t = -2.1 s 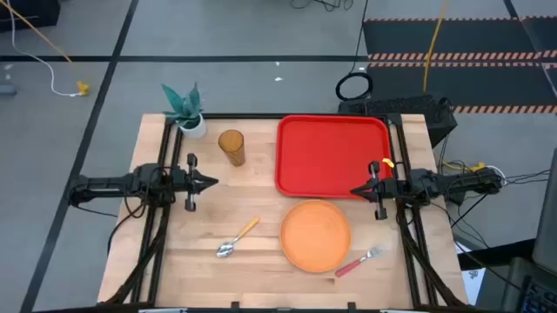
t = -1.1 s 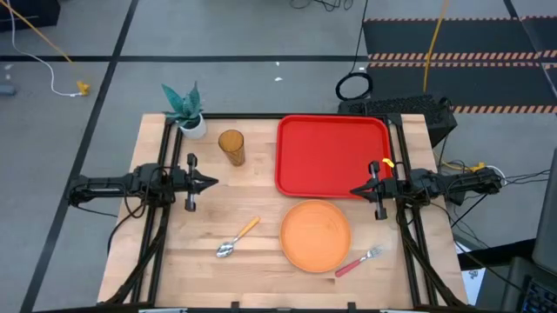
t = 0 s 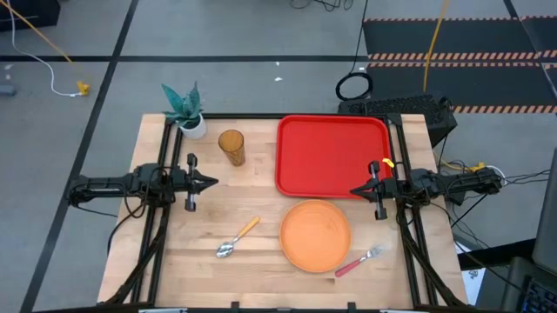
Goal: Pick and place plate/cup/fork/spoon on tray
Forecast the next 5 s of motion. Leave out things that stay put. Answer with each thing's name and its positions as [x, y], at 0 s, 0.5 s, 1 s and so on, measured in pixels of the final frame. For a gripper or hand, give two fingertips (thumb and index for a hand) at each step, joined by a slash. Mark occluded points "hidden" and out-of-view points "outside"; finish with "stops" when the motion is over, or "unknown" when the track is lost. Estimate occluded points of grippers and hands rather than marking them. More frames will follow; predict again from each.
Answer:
robot's left gripper: [218, 181]/[218, 183] [218, 181]/[218, 183] [218, 181]/[218, 183] [212, 175]/[212, 176] [194, 149]/[194, 150] [209, 143]/[209, 145] [225, 152]/[225, 154] [235, 155]/[235, 156] [237, 166]/[236, 168] [234, 153]/[234, 164] [232, 145]/[233, 155]

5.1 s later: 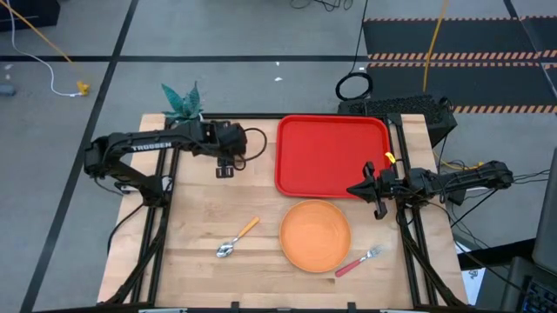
amber plastic cup: [232, 147] [234, 147] [246, 139] [264, 121] [283, 98] [297, 82] [292, 103] [290, 112] [290, 116] stops
human hand: outside outside outside outside outside outside [265, 310]/[269, 303] [264, 308]/[269, 301] [264, 305]/[269, 297] [267, 299]/[267, 291] [270, 291]/[262, 283]
robot's left gripper: [233, 147]/[233, 157] [234, 153]/[234, 154] [243, 153]/[243, 153] [260, 136]/[260, 137] [271, 106]/[271, 107] [291, 96]/[292, 97] [289, 120]/[289, 121] [284, 124]/[284, 125] [285, 122]/[284, 124] [287, 120]/[286, 122] [286, 115]/[284, 119]

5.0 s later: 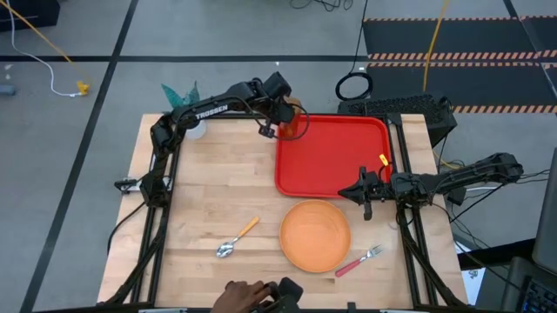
human hand: [270, 291]/[262, 283] [269, 294]/[261, 288] [271, 302]/[265, 295] outside outside outside outside outside outside outside outside
robot's left gripper: [286, 115]/[284, 119] [287, 115]/[286, 120] [287, 115]/[287, 119] [292, 118]/[292, 122] [293, 122]/[293, 126] [290, 133]/[290, 138] [290, 146]/[289, 151] [290, 144]/[290, 148] [287, 139]/[287, 143] [273, 145]/[274, 149] [262, 171]/[264, 176]
robot's right gripper: [339, 193]/[339, 193] [339, 193]/[339, 193] [339, 193]/[339, 193] [339, 193]/[339, 193] [339, 193]/[339, 193] [339, 194]/[339, 194] [339, 197]/[339, 197] [339, 197]/[339, 197] [339, 197]/[339, 197] [343, 212]/[343, 212] [337, 247]/[336, 245]

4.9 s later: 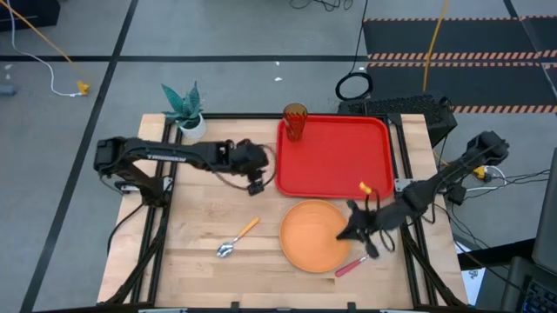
orange plate: [315, 236] [315, 236] [315, 236] [315, 236] [315, 235] [315, 237] [309, 245] [308, 237] [311, 219] [322, 191] [330, 167]
robot's left gripper: [264, 166]/[265, 171] [262, 189]/[263, 194] [266, 210]/[267, 215] [269, 212]/[269, 217] stops
robot's right gripper: [337, 239]/[336, 238] [340, 270]/[337, 261] [343, 268]/[339, 259] [340, 263]/[337, 256] [340, 261]/[339, 261] [336, 267]/[336, 267] [333, 273]/[333, 273] [330, 267]/[330, 267] [328, 251]/[328, 251] [328, 219]/[328, 219] [325, 197]/[325, 197]

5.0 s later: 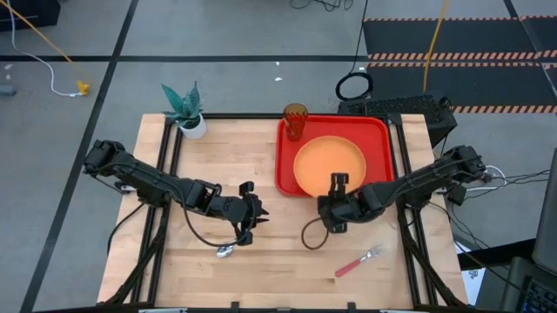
robot's right gripper: [325, 197]/[325, 197] [321, 187]/[321, 187] [320, 184]/[320, 184] [319, 181]/[319, 181] [317, 181]/[318, 181] [317, 183]/[318, 179] [318, 189]/[321, 182] [332, 225]/[335, 217] [358, 258]/[358, 249] [362, 264]/[359, 255] [362, 267]/[358, 258]

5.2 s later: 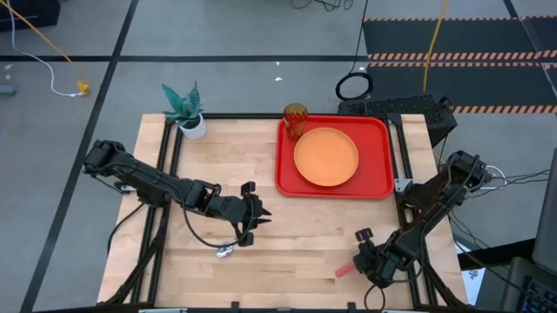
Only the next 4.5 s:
fork with pink handle: [359, 262] [353, 258] [342, 246] [327, 224] [320, 214] [316, 211] [316, 210] [315, 208] [318, 194] [311, 154]
robot's left gripper: [271, 215]/[271, 220] [271, 214]/[271, 220] [280, 218]/[280, 223] [293, 226]/[293, 235] [297, 218]/[299, 233] [299, 221]/[300, 230] [299, 222]/[299, 223] [300, 217]/[300, 218] [301, 201]/[301, 203] [296, 160]/[296, 162]
robot's right gripper: [361, 266]/[358, 258] [358, 261]/[358, 260] [340, 245]/[339, 244] [327, 221]/[327, 220] [321, 211]/[321, 210] [314, 209]/[314, 208] [313, 208]/[313, 207] [311, 207]/[311, 202] [311, 214]/[318, 202] [317, 187]/[326, 177]

